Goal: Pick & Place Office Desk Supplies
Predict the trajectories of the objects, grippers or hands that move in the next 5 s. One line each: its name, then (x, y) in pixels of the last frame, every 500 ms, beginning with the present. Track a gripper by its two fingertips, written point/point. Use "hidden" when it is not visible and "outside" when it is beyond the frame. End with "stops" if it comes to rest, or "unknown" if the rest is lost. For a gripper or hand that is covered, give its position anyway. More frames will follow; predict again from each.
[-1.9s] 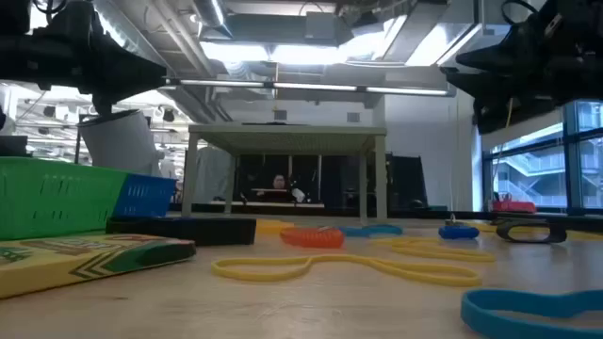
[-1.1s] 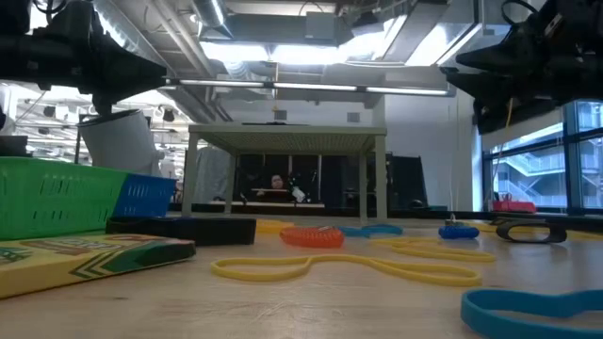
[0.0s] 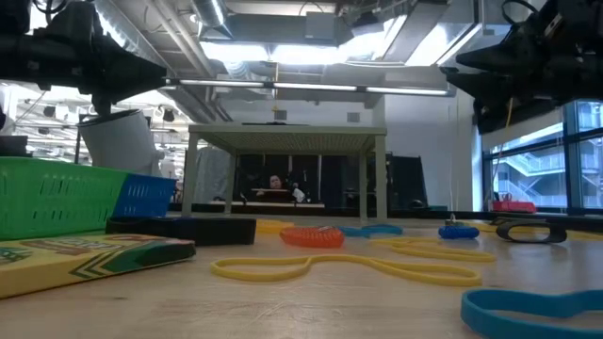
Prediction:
robot's left gripper: (167, 83)/(167, 74) (167, 82)/(167, 73) (166, 75)/(167, 67) (167, 65)/(163, 57) (178, 22)/(173, 12) (242, 51)/(240, 45) (283, 111)/(281, 114) (285, 109)/(287, 101) (258, 165)/(244, 163) (233, 217)/(214, 230) (218, 237)/(203, 248)
robot's right gripper: (455, 60)/(445, 77) (448, 67)/(441, 82) (448, 68)/(441, 82) (447, 68)/(441, 82) (444, 75)/(439, 88) (441, 81)/(437, 94) (441, 81)/(437, 94) (441, 81)/(437, 94) (440, 89)/(437, 101) (441, 101)/(439, 114) (440, 103)/(438, 115)

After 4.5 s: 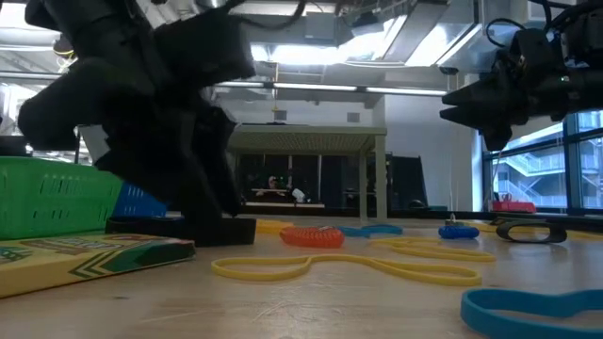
black wristband: (216, 232) (224, 226) (231, 221) hidden hidden hidden (174, 111) hidden hidden hidden hidden
robot's left gripper: (236, 215)/(217, 228) (217, 235)/(202, 247) (214, 240)/(212, 241) (295, 137)/(295, 137) outside outside (189, 104)/(189, 104) (139, 151)/(140, 151) (122, 178)/(123, 177) (118, 178)/(122, 178) (213, 75)/(214, 60)
robot's right gripper: (441, 102)/(439, 114) (440, 102)/(439, 114) (439, 104)/(438, 116) (439, 104)/(438, 116) (441, 130)/(444, 140) stops

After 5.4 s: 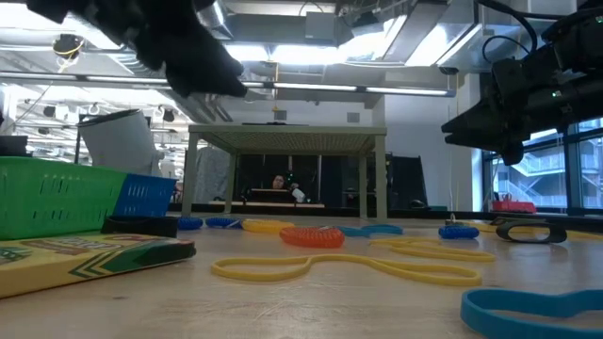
yellow coil bracelet: (268, 226) (268, 226) (268, 226) (268, 226) (267, 225) hidden hidden (309, 41) (114, 93) (15, 130) hidden
robot's left gripper: (247, 93)/(242, 74) (269, 135)/(273, 132) (272, 198)/(267, 194) (276, 235)/(268, 238) (281, 232)/(280, 233) (416, 39)/(417, 38) outside (329, 64)/(330, 62) (95, 81)/(95, 80) (42, 146)/(41, 146) (53, 161)/(50, 159)

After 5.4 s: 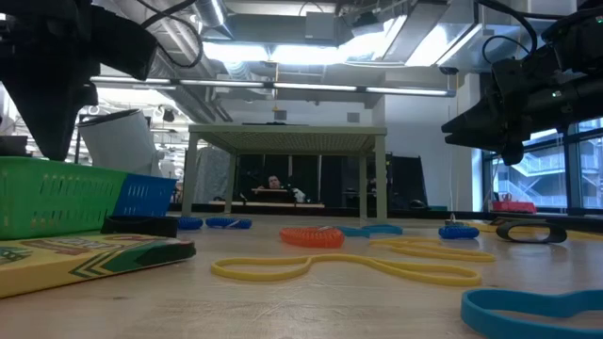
blue coil bracelet: (228, 223) (228, 223) (228, 223) (226, 223) (224, 223) hidden hidden hidden hidden (162, 89) (57, 125)
robot's left gripper: (58, 160)/(52, 156) (191, 112)/(191, 105) (228, 172)/(228, 172) (218, 228)/(216, 234) (221, 235)/(220, 236) (251, 217)/(251, 217) (429, 1)/outside outside outside (139, 85)/(138, 84) (3, 152)/(1, 152)

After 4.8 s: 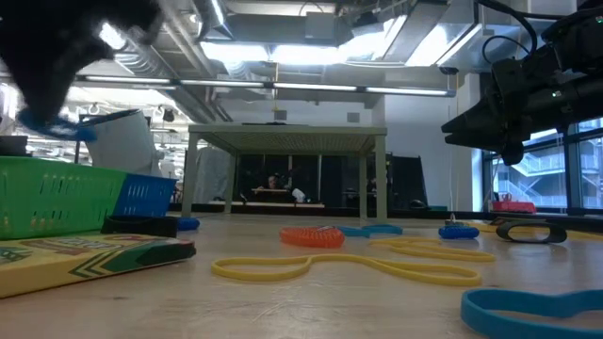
blue coil bracelet: (178, 224) (178, 224) (178, 224) (178, 224) (178, 224) (178, 224) (192, 223) (242, 206) (273, 151) (304, 97) (244, 76)
robot's left gripper: (45, 128)/(44, 128) outside outside (141, 129)/(141, 126) (185, 177)/(190, 178) (168, 234)/(170, 241) (185, 242)/(185, 245) (272, 186)/(274, 186) outside outside (224, 72)/(224, 69)

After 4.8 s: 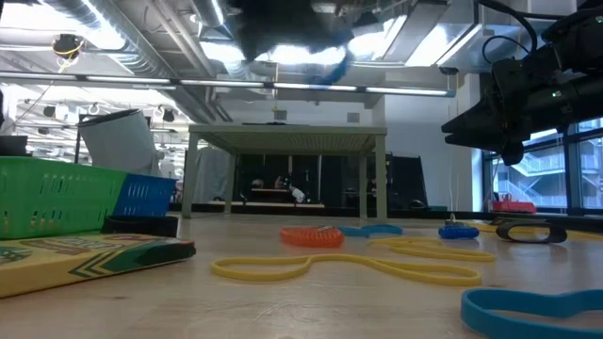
blue coil bracelet: (323, 64) (125, 94) (35, 124) (15, 153) hidden hidden hidden hidden hidden hidden hidden
black wristband: (139, 227) (139, 227) (139, 227) (139, 227) (139, 227) (139, 227) (139, 227) (139, 227) (142, 223) (267, 125) (423, 3)
robot's left gripper: (328, 41)/(329, 38) (67, 102)/(66, 101) (47, 104)/(46, 103) (5, 143)/(4, 143) (12, 145)/(4, 143) (61, 138)/(55, 132) (199, 152)/(193, 138) (143, 236)/(125, 241) (149, 242)/(142, 244) (262, 174)/(262, 174) outside

